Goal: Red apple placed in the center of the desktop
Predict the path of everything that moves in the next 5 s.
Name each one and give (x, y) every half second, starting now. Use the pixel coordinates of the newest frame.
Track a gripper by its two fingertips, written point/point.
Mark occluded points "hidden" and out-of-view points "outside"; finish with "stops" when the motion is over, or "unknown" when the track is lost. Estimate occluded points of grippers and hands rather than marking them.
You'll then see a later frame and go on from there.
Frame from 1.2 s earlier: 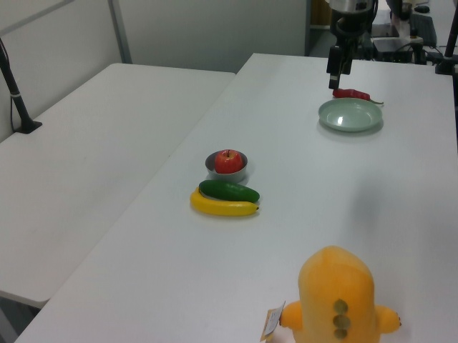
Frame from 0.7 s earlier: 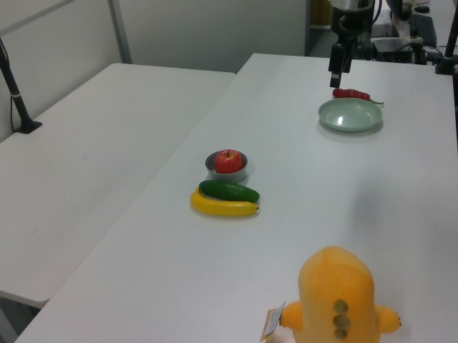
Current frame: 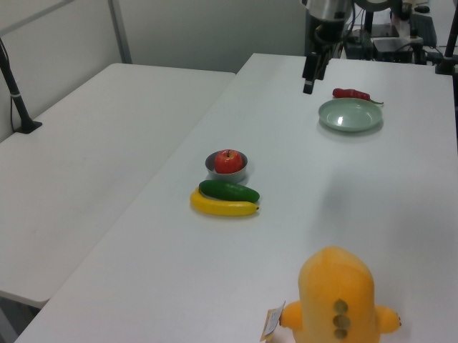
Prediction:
red apple: (228, 164) (228, 164) (228, 164) (228, 164) (228, 164) (228, 164) (228, 164) (228, 164) (225, 157) (222, 149) (231, 122)
gripper: (319, 81)/(308, 94) (288, 98)/(277, 110) (263, 112)/(252, 125) (251, 122)/(239, 135) (241, 137)/(229, 150) (239, 146)/(228, 161) (237, 147)/(226, 162) (234, 153)/(224, 169) (231, 157)/(223, 169) (226, 142)/(218, 153) (234, 115)/(225, 126)

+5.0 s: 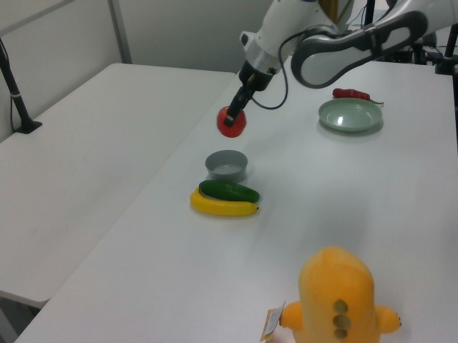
red apple: (231, 121) (279, 119) (304, 129) (302, 136) (299, 140) (298, 144) (303, 147) stops
gripper: (235, 114)/(227, 125) (282, 111)/(277, 124) (306, 120)/(303, 134) (303, 126)/(302, 140) (300, 134)/(299, 147) (297, 136)/(296, 149) (297, 131)/(295, 149) (295, 119)/(290, 137) (307, 92)/(297, 108) (331, 74)/(319, 87) (334, 78)/(320, 90)

